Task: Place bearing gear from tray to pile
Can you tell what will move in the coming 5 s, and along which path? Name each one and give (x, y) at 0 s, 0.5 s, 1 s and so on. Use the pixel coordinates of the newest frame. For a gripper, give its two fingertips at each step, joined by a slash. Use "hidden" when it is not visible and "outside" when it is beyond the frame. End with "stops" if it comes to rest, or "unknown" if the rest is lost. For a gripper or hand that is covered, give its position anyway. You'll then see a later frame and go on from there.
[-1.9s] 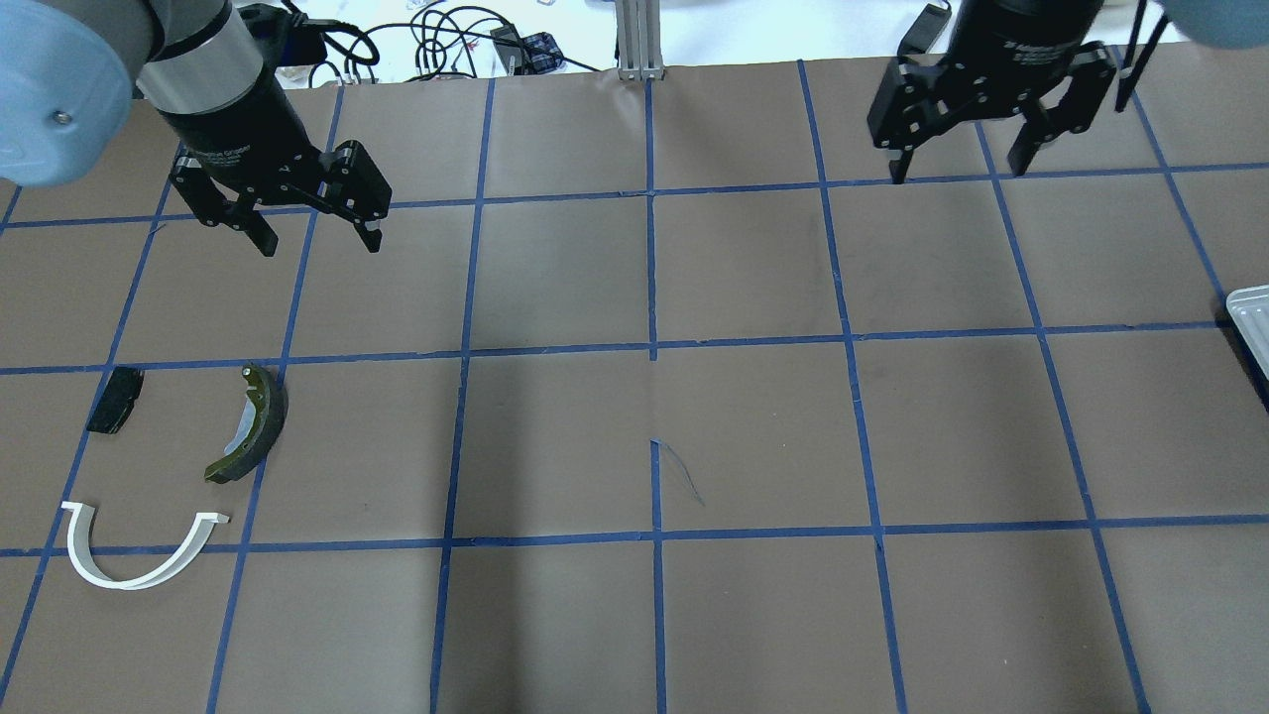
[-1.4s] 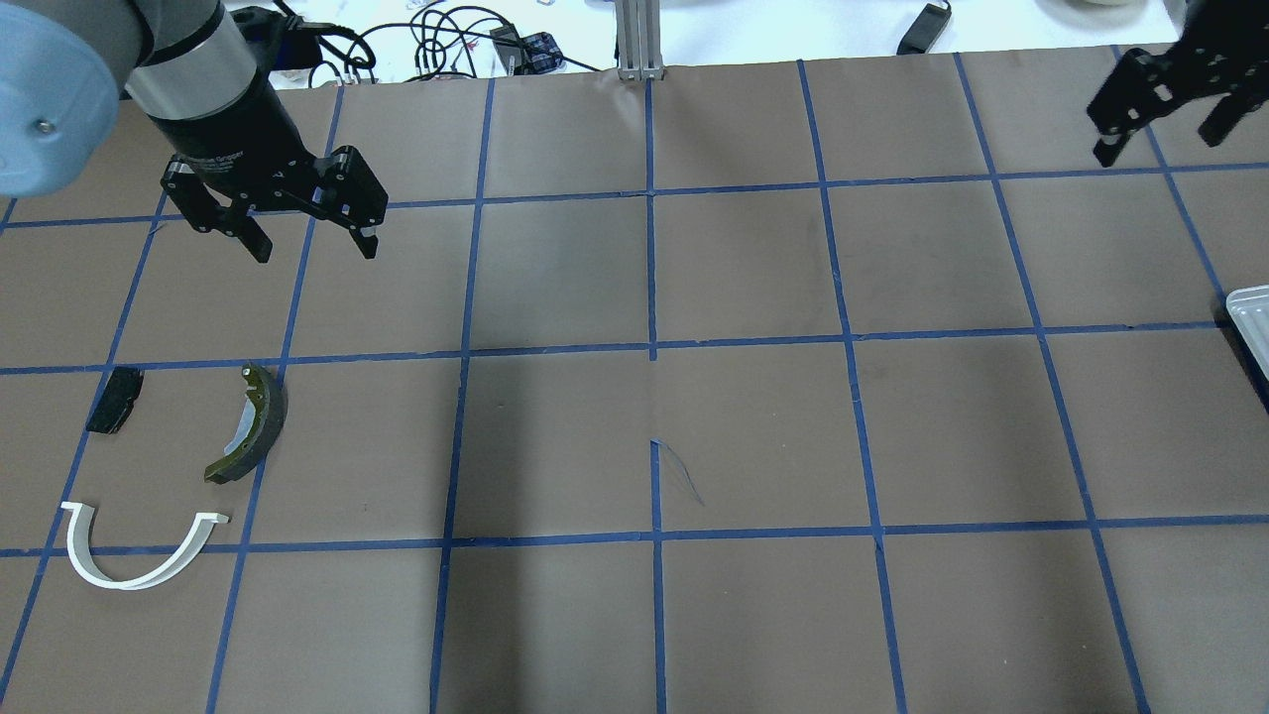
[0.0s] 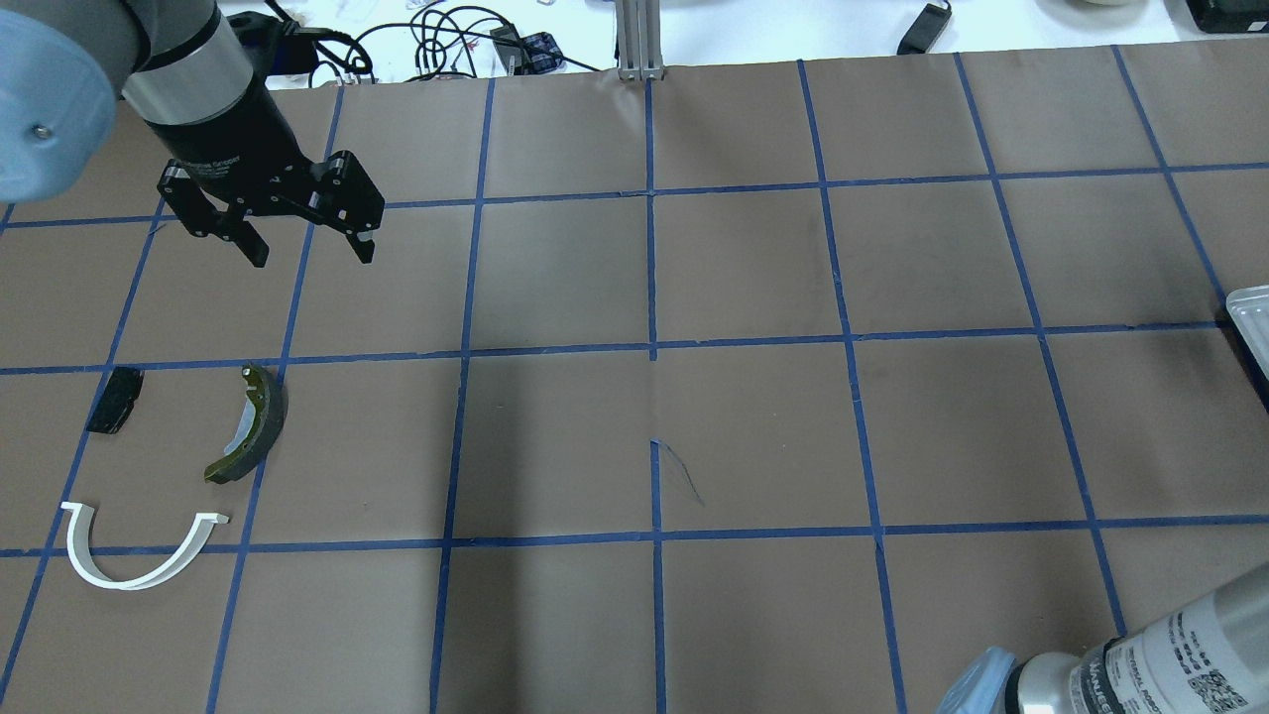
small black bearing gear: hidden hidden hidden hidden hidden hidden hidden hidden hidden (1158, 246) (1008, 251)
robot's right gripper: outside outside outside outside outside outside outside outside outside (1262, 258)/outside (1020, 213)/(1034, 201)

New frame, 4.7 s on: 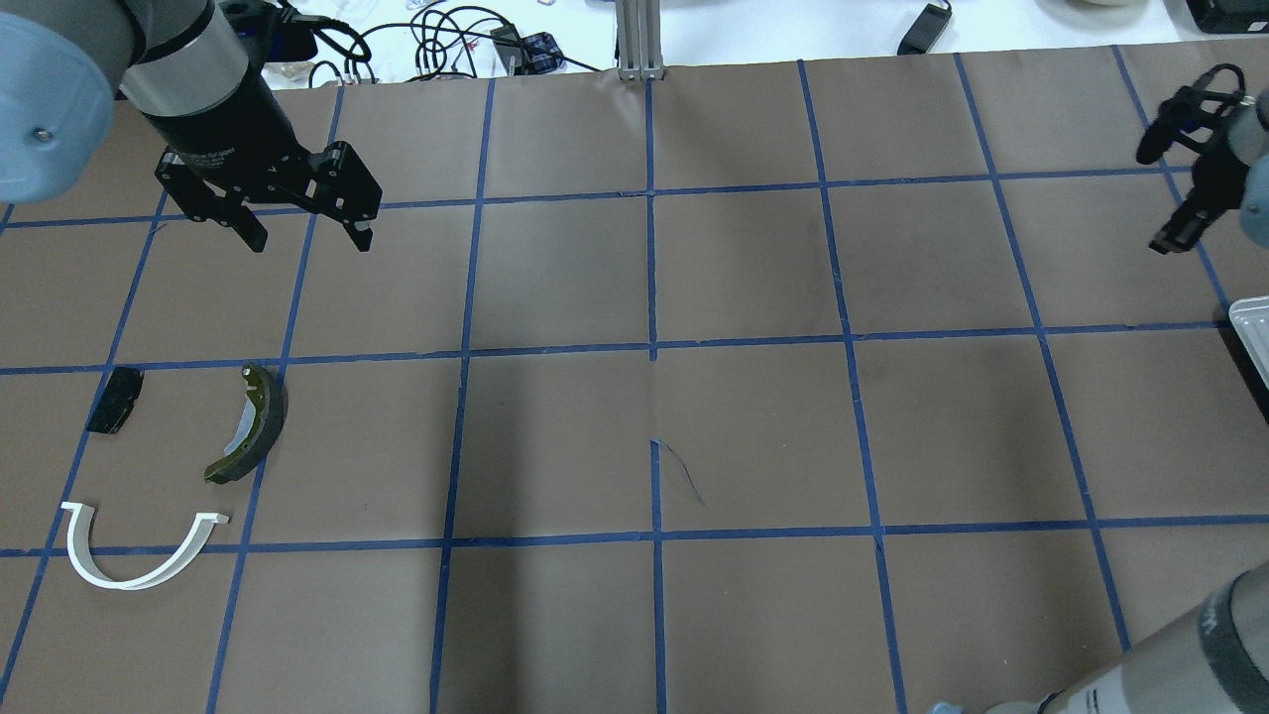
small black bearing gear: (1158, 246) (937, 253) (724, 266) (611, 342) (591, 361) stops
robot's left gripper: (268, 245)/(364, 243) (272, 239)/(369, 237) (271, 244)/(368, 242) (276, 246)/(371, 244) (276, 241)/(369, 239) (356, 270)/(443, 270) (473, 318)/(551, 322) (527, 337)/(597, 343) (555, 351)/(618, 357) (567, 359)/(613, 364) (575, 363)/(606, 367)
robot's right gripper: (1188, 235)/(1199, 220) (940, 216)/(956, 206) (731, 264)/(749, 261) (623, 343)/(640, 340) (601, 344)/(638, 339) (729, 208)/(806, 211) (981, 172)/(1065, 181) (1212, 218)/outside outside outside outside

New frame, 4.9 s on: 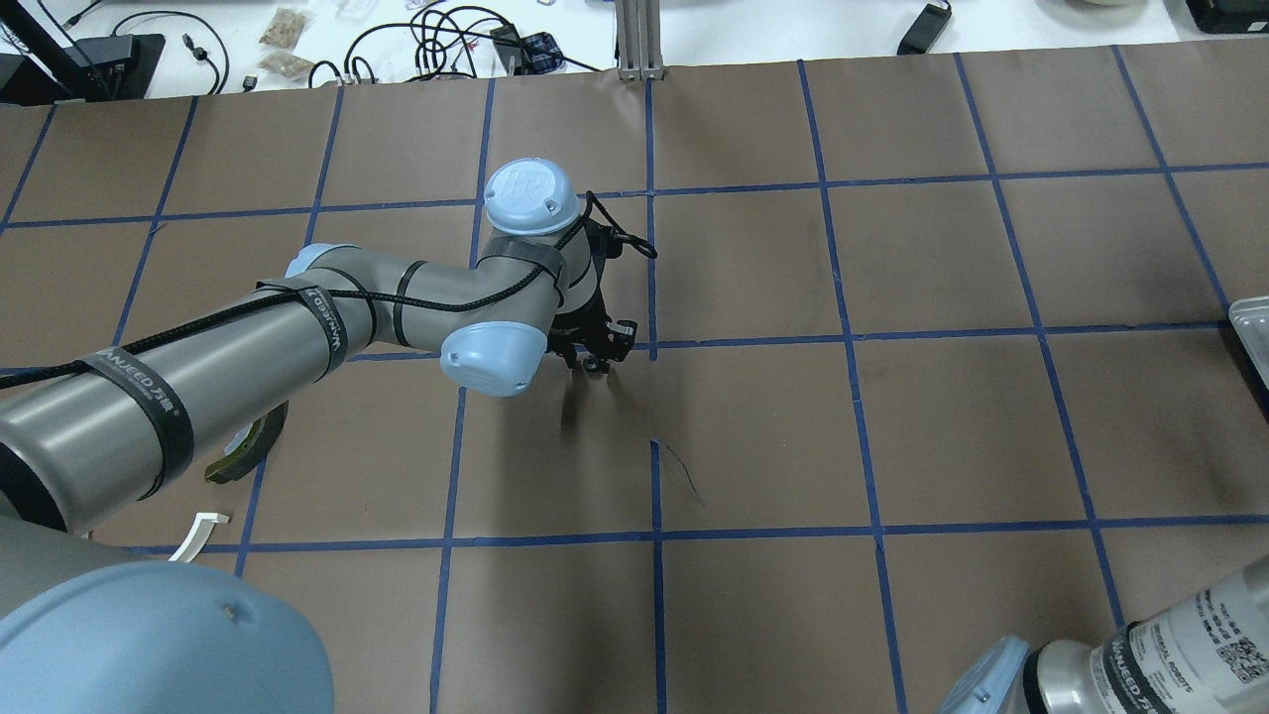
small black bearing gear: (591, 363) (591, 363) (560, 326) (443, 267) (319, 263) (255, 309) (222, 367) (215, 400) (208, 417) (199, 425) (201, 426)
small black bearing gear: hidden hidden hidden hidden (1094, 222) (1001, 212) hidden (583, 381) stops
robot's left gripper: (575, 363)/(606, 366) (582, 366)/(599, 368) (560, 326)/(577, 328) (420, 250)/(438, 252) (277, 281)/(294, 282) (194, 350)/(211, 351) (206, 384)/(223, 386) (215, 402)/(231, 404) (202, 419)/(219, 421) (190, 426)/(207, 428) (155, 408)/(215, 414)
robot's right gripper: outside outside outside (1266, 246)/outside (1044, 201)/(1064, 198) (771, 260)/(790, 258) (608, 365)/(626, 364) (588, 348)/(638, 344) (716, 199)/(803, 192) (817, 182)/(923, 178) (873, 160)/(983, 152)

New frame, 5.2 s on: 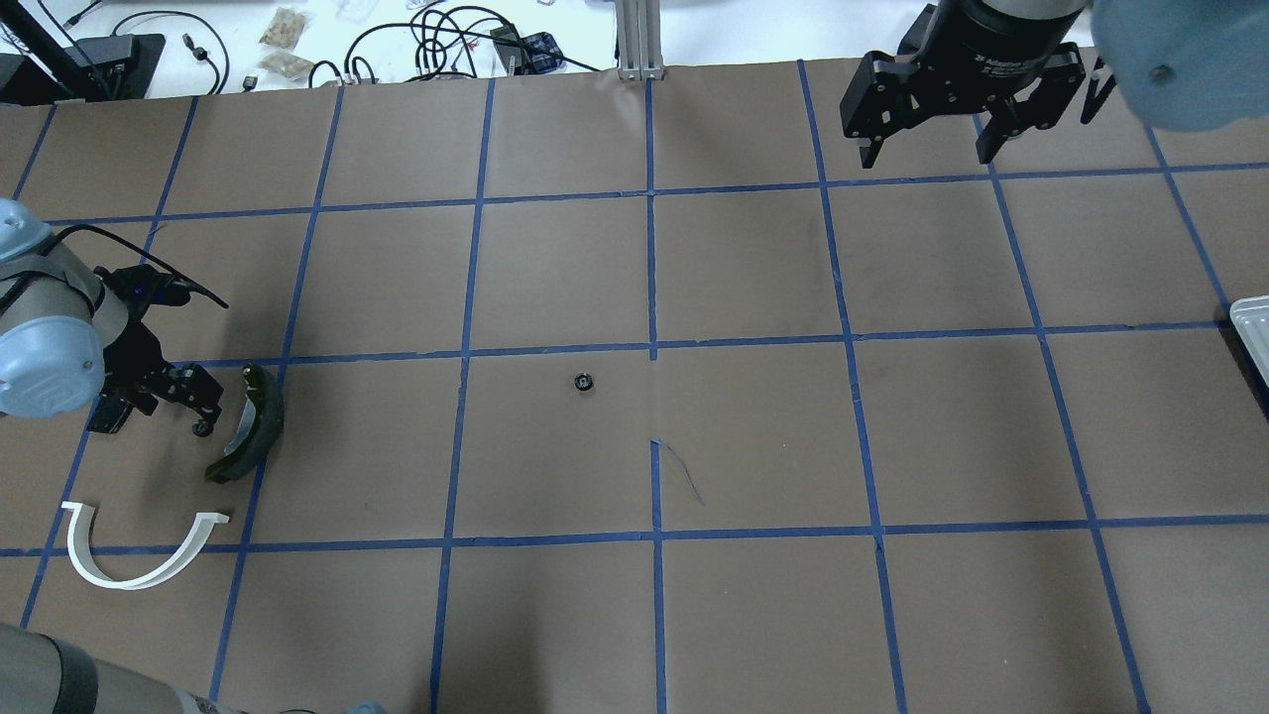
small black bearing gear: (583, 381) (583, 381) (583, 381) (583, 381) (583, 381) (583, 381) (583, 380) (582, 377) (534, 333) (371, 269) (226, 304)
robot's left gripper: (146, 375)/(213, 384) (221, 270)/(293, 273) (405, 271)/(480, 270) (511, 314)/(580, 320) (533, 358)/(598, 365) (552, 369)/(609, 377) (557, 377)/(605, 384) (570, 378)/(594, 382) (535, 321)/(553, 321) (362, 250)/(380, 249) (191, 314)/(209, 313)
robot's right gripper: (885, 162)/(996, 151) (892, 180)/(1006, 167) stops

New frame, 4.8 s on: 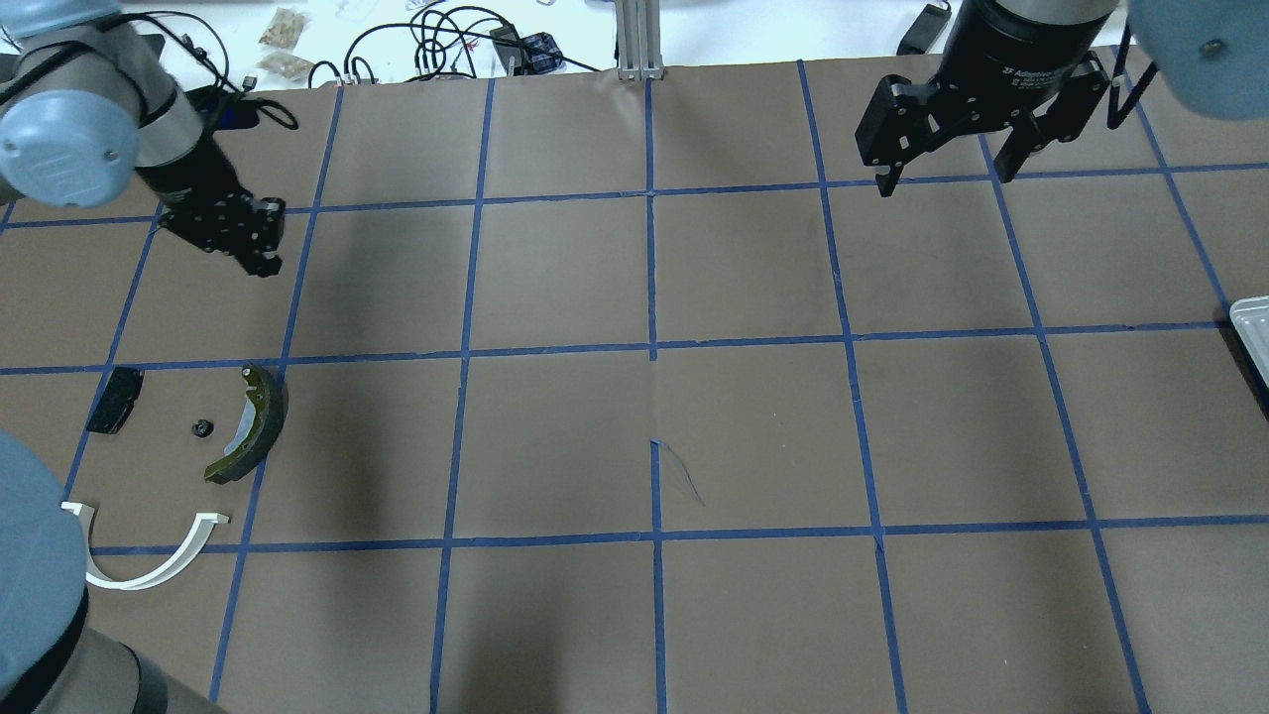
small black bearing gear: (264, 268) (170, 356) (172, 401) (171, 428) stops
robot's left gripper: (244, 278)/(262, 277) (159, 362)/(176, 360) (170, 403)/(186, 402) (167, 429)/(183, 428) (165, 432)/(183, 431) (122, 413)/(184, 411) (88, 331)/(160, 328) (140, 216)/(221, 228) (251, 197)/(341, 205) (311, 206)/(403, 221) (273, 224)/(366, 236)
robot's right gripper: (889, 188)/(1000, 172) (888, 189)/(999, 173) (886, 189)/(997, 174) (886, 190)/(997, 174) (886, 191)/(997, 176) (886, 191)/(997, 176) (886, 191)/(997, 176) (886, 191)/(997, 176) (885, 191)/(996, 176) (875, 196)/(984, 184) (859, 196)/(968, 189)

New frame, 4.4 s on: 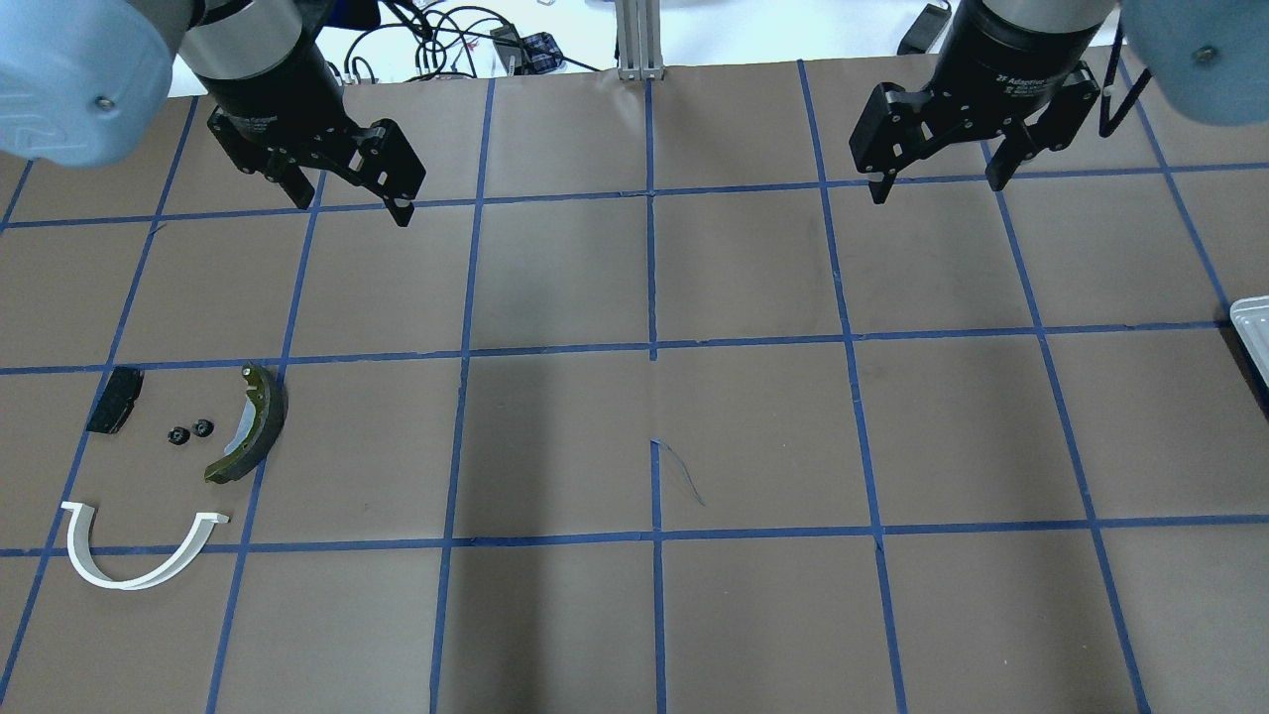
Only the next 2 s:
robot's left gripper: (311, 203)/(402, 217) (283, 220)/(376, 232) (261, 230)/(354, 243) stops
robot's right gripper: (881, 195)/(991, 180) (859, 196)/(967, 189) (862, 194)/(973, 189) (872, 192)/(985, 190) (877, 197)/(990, 193)

